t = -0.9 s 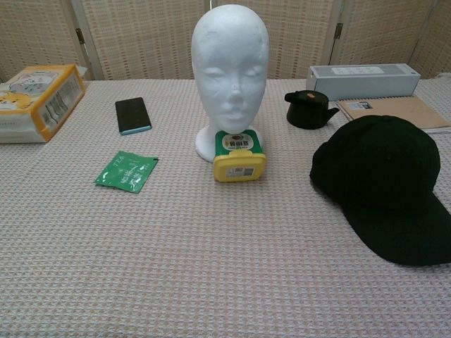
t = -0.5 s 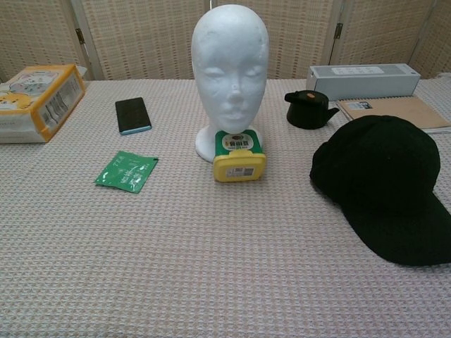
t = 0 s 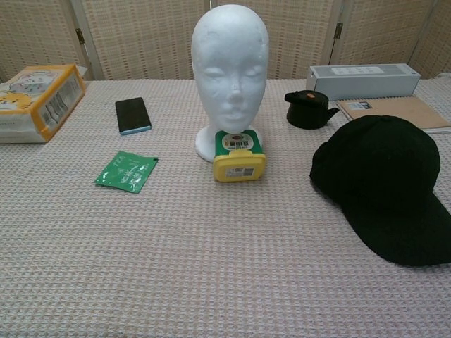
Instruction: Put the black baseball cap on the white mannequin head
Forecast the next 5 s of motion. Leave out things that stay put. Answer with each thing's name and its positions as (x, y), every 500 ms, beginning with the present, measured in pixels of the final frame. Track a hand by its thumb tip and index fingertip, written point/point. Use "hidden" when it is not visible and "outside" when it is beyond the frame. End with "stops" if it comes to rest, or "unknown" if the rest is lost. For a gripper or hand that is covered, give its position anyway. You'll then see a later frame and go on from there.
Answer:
black baseball cap: (384, 187) (384, 187) (384, 187) (384, 187) (384, 186) (386, 188) (383, 181) (378, 143) (384, 70) (362, 17) (257, 0)
right robot hand: outside outside outside (426, 254)/(395, 234) (414, 248)/(380, 228) (416, 250)/(393, 232) (419, 239)/(404, 220) (414, 188)/(417, 167) (415, 104)/(430, 76) (401, 33)/(410, 16) outside

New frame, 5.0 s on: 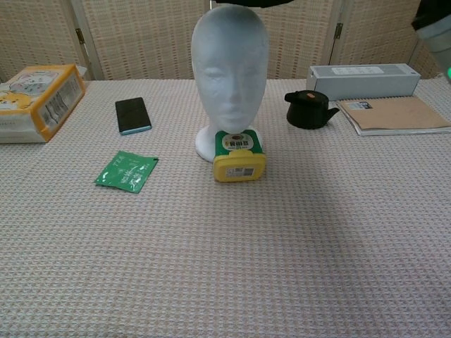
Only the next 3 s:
black baseball cap: (257, 0) hidden (224, 1) (228, 21) (232, 41) (235, 52) (235, 52)
right robot hand: outside outside (211, 28)/(194, 0) (215, 67)/(193, 39) (225, 87)/(205, 63) (236, 109)/(183, 42) (378, 148)/(326, 51)

